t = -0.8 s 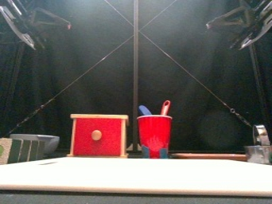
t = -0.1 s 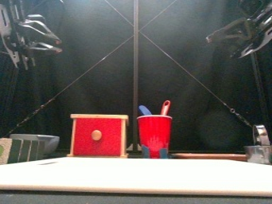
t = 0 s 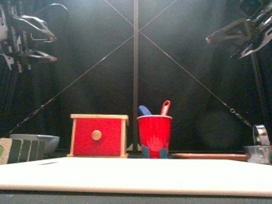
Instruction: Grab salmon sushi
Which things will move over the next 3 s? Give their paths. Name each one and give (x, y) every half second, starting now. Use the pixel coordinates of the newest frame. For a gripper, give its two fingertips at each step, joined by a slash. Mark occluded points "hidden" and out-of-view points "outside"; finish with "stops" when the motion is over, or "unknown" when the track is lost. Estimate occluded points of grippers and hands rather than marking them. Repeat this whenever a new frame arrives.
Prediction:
left gripper: (54, 39)/(56, 59) (21, 31)/(12, 70) (11, 58)/(2, 88) outside outside outside outside
right gripper: (207, 39)/(208, 42) (206, 43)/(207, 46) (207, 52)/(210, 56) (210, 58)/(212, 62) (211, 60)/(213, 63) (211, 61)/(214, 65) (212, 64)/(214, 68)

